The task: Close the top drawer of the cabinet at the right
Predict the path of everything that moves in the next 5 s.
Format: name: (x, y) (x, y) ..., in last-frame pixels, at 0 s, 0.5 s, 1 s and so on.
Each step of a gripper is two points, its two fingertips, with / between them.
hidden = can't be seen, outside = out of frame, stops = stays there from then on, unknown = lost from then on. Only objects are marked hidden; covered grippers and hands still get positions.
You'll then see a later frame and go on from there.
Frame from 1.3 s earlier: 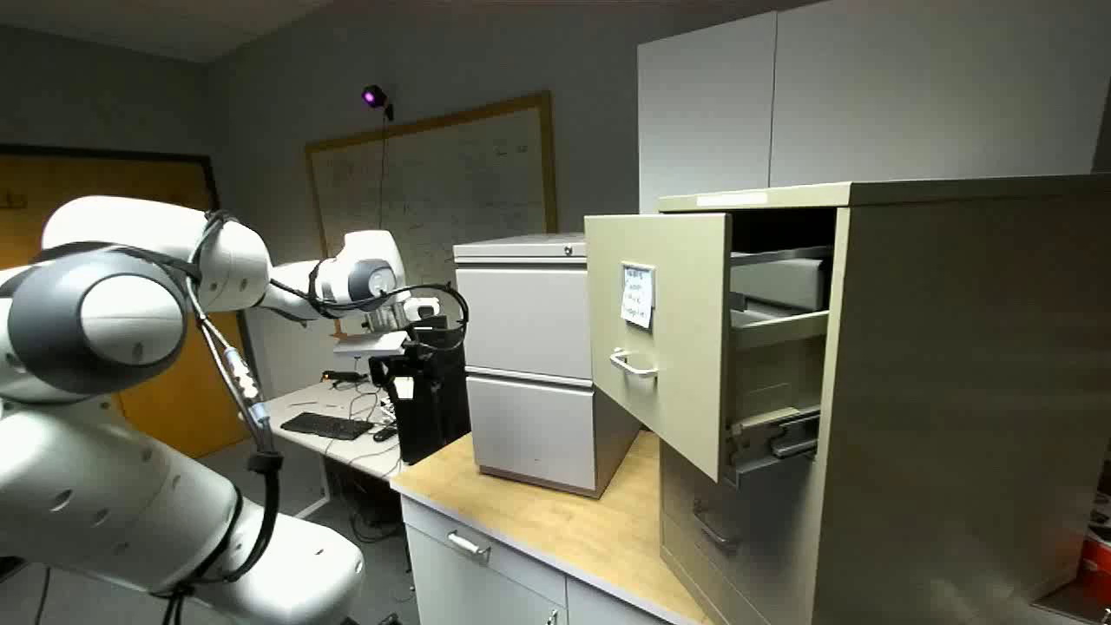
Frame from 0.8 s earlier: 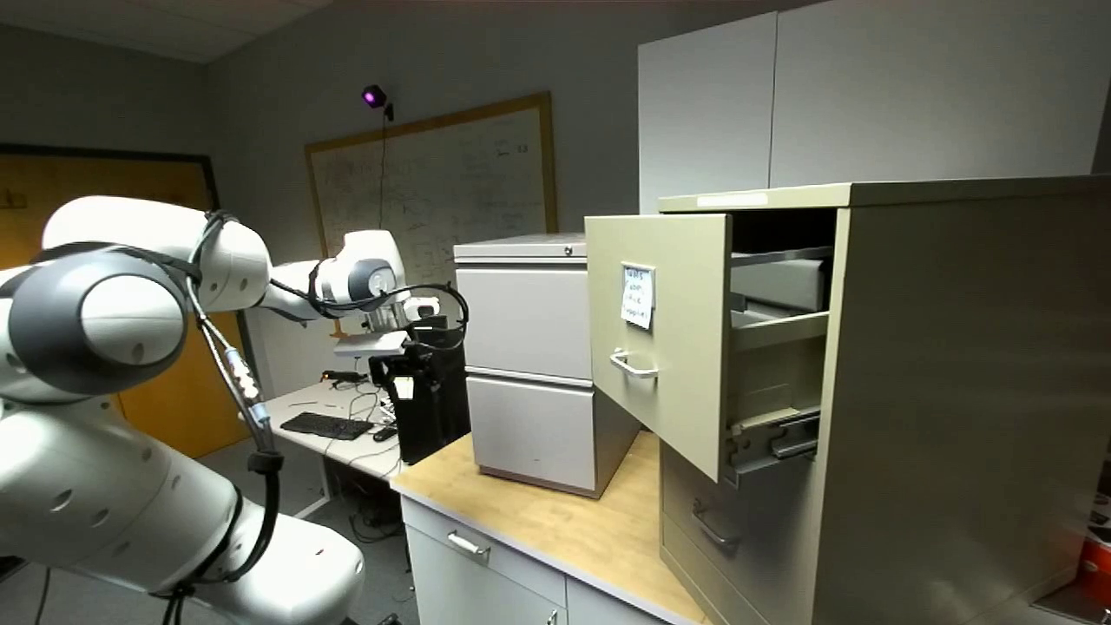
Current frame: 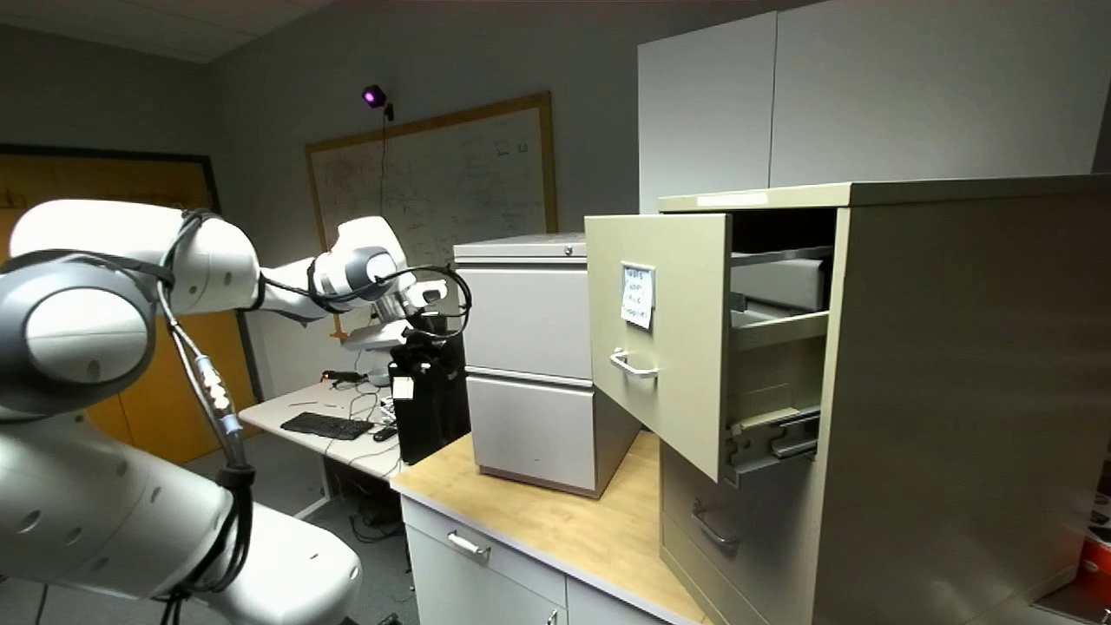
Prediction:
gripper: (454, 386)/(426, 387) (479, 379)/(472, 378) (524, 380)/(524, 380) (557, 354)/(557, 354) (576, 328)/(576, 328) (587, 320)/(587, 320) (590, 319)/(590, 319) (596, 321)/(596, 321) (613, 323)/(613, 323) (590, 329)/(590, 329) (537, 317)/(536, 317)

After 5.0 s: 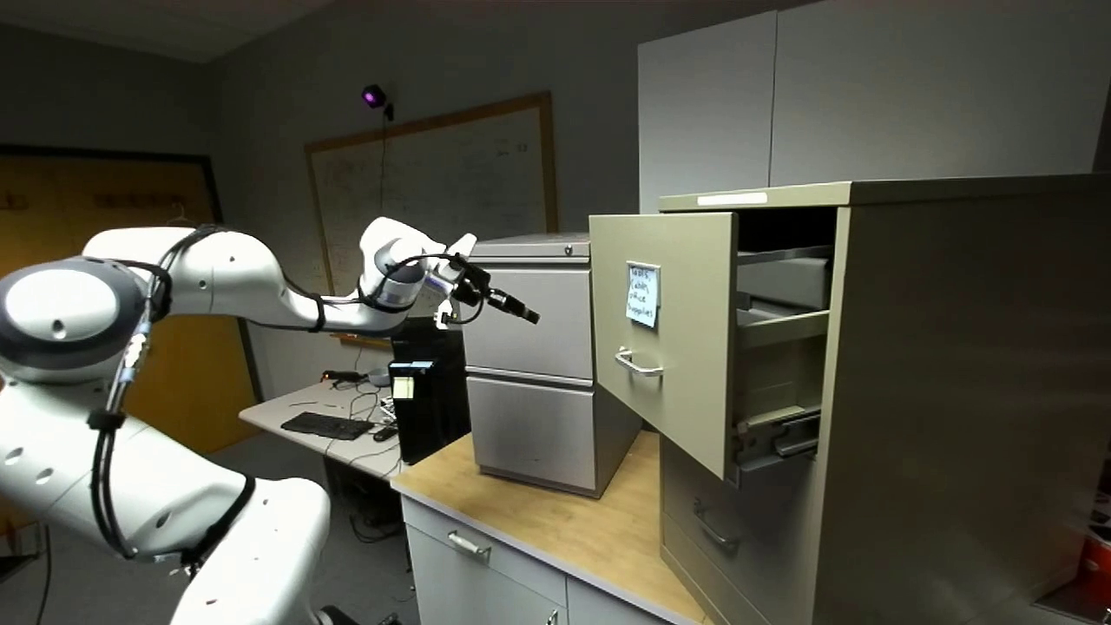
beige filing cabinet drawer with paper label: (706, 330) (706, 330) (706, 330) (706, 330) (708, 330) (712, 329) (719, 327) (727, 326) (735, 323) (745, 320) (749, 319)
gripper: (537, 317)/(536, 317) (533, 336)/(533, 336) (562, 351)/(562, 351) (584, 344)/(584, 344) (603, 334)/(603, 334) (608, 332)/(608, 332) (611, 329)/(611, 329) (625, 328)/(625, 328) (638, 326)/(638, 326) (653, 325)/(653, 325) (658, 330)/(658, 330)

